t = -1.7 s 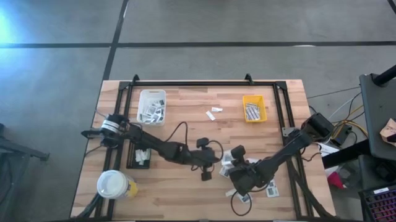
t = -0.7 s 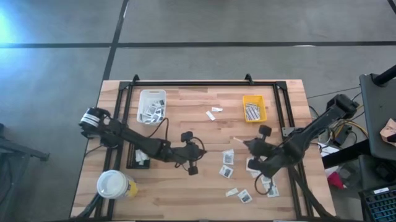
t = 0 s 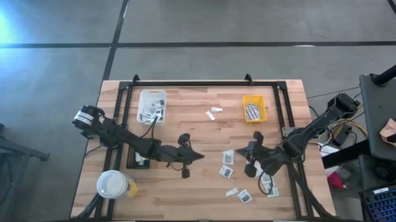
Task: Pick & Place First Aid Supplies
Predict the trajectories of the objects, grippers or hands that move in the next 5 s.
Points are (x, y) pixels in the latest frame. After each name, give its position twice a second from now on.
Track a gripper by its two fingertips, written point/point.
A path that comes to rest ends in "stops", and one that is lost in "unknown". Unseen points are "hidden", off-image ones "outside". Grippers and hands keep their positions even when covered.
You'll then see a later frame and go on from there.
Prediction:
small white wrapped bandage: (233, 150) (221, 161) (214, 164) (209, 163) (209, 162) (209, 162) (202, 160) (184, 155) hidden (140, 160) (139, 160)
robot's left gripper: (204, 156)/(204, 156) (206, 156)/(206, 162) (207, 159)/(206, 166) (207, 158)/(206, 166) (207, 161)/(207, 162) (207, 162)/(207, 162) (200, 159)/(200, 159) (177, 153)/(177, 153) (156, 155)/(156, 155) (141, 152)/(141, 152) (140, 152)/(140, 152)
robot's right gripper: (237, 151)/(237, 151) (225, 166)/(225, 166) (218, 165)/(218, 165) (213, 165)/(213, 165) (212, 164)/(212, 164) (212, 164)/(212, 164) (216, 167)/(216, 162) (219, 166)/(220, 162) stops

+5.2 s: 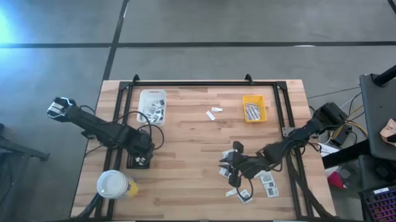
square white wipe packet: (228, 159) (228, 159) (228, 159) (228, 159) (228, 159) (228, 159) (228, 159) (220, 159) (213, 160) (210, 160) (210, 160)
narrow white sachet: (228, 152) (228, 152) (228, 152) (228, 152) (228, 152) (228, 152) (228, 152) (222, 152) (216, 153) (213, 154) (213, 154)
robot's left gripper: (139, 153)/(139, 153) (138, 152)/(141, 154) (138, 153)/(141, 156) (169, 149)/(170, 152) (191, 153)/(191, 157) (202, 156)/(202, 159) (203, 157)/(204, 160) (203, 157)/(204, 160) (200, 157)/(201, 160) (202, 160)/(203, 163) (206, 160)/(206, 163)
robot's right gripper: (219, 166)/(220, 162) (220, 166)/(221, 162) (220, 166)/(221, 162) (223, 164)/(223, 161) (227, 162)/(227, 160) (227, 161)/(227, 161) (227, 160)/(227, 160) (221, 160)/(221, 160) (209, 163)/(209, 163) (208, 162)/(208, 161) (220, 163)/(220, 163)

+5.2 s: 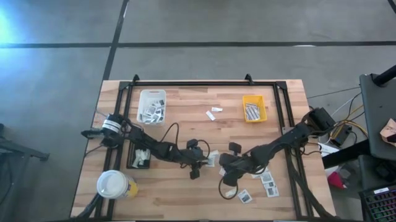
robot's right gripper: (221, 164)/(221, 164) (221, 164)/(221, 164) (219, 167)/(219, 167) (220, 170)/(219, 167) (217, 167)/(215, 165) (215, 167)/(213, 164) (214, 164)/(213, 161) (212, 162)/(210, 159) (212, 158)/(211, 156) (212, 160)/(211, 159) (213, 160)/(213, 160)

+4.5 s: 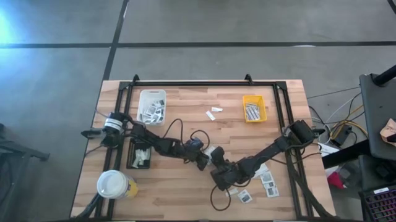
square white wipe packet: (209, 158) (215, 160) (220, 161) (220, 162) (218, 164) (215, 165) (211, 162) (207, 159) (193, 146) hidden hidden
robot's left gripper: (208, 159)/(208, 159) (209, 159)/(209, 159) (211, 157)/(211, 157) (211, 161)/(211, 162) (212, 162)/(212, 167) (212, 163)/(211, 169) (212, 163)/(212, 167) (210, 162)/(210, 162) (195, 144)/(195, 144) (172, 123)/(172, 123) (157, 115)/(157, 115)
robot's right gripper: (212, 160)/(211, 159) (213, 160)/(213, 160) (221, 158)/(221, 158) (226, 163)/(226, 163) (222, 166)/(222, 166) (218, 165)/(218, 165) (216, 166)/(216, 166) (219, 167)/(219, 163) (224, 165)/(224, 161) stops

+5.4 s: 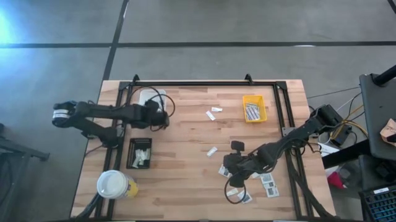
robot's left gripper: (154, 114)/(154, 114) (150, 110)/(153, 111) (156, 108)/(159, 110) (180, 118)/(182, 121) (191, 141)/(192, 145) (205, 152)/(206, 155) (209, 156)/(209, 156) (210, 157)/(210, 157) (209, 153)/(209, 153) (208, 154)/(208, 154) (206, 153)/(206, 153)
robot's right gripper: (225, 165)/(225, 163) (225, 165)/(225, 163) (225, 165)/(225, 163) (227, 171)/(227, 169) (228, 172)/(228, 170) (227, 171)/(226, 169) (225, 169)/(225, 167) (222, 166)/(222, 164) (221, 164)/(221, 161) (221, 160)/(221, 158) (220, 159)/(221, 157)

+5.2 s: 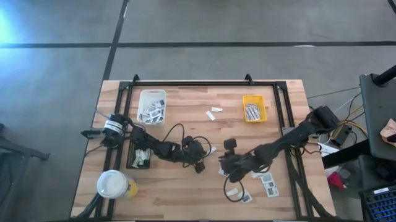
narrow white sachet: (211, 151) (211, 152) (211, 153) (211, 153) (211, 154) (211, 155) (212, 156) (213, 157) (217, 157) (223, 156) (222, 157)
robot's left gripper: (206, 154)/(206, 154) (204, 155)/(204, 155) (204, 156)/(204, 156) (204, 158)/(204, 158) (205, 158)/(205, 158) (207, 159)/(207, 159) (207, 159)/(207, 159) (207, 157)/(207, 157) (207, 154)/(207, 157) (209, 157)/(210, 162) (214, 158)/(214, 163)
robot's right gripper: (220, 159)/(219, 158) (217, 160)/(217, 158) (217, 154)/(215, 151) (217, 154)/(215, 150) (215, 154)/(214, 151) (215, 154)/(213, 151) (215, 153)/(215, 153) (216, 155)/(216, 155) (221, 155)/(221, 155) (228, 155)/(228, 155) (225, 161)/(225, 161)

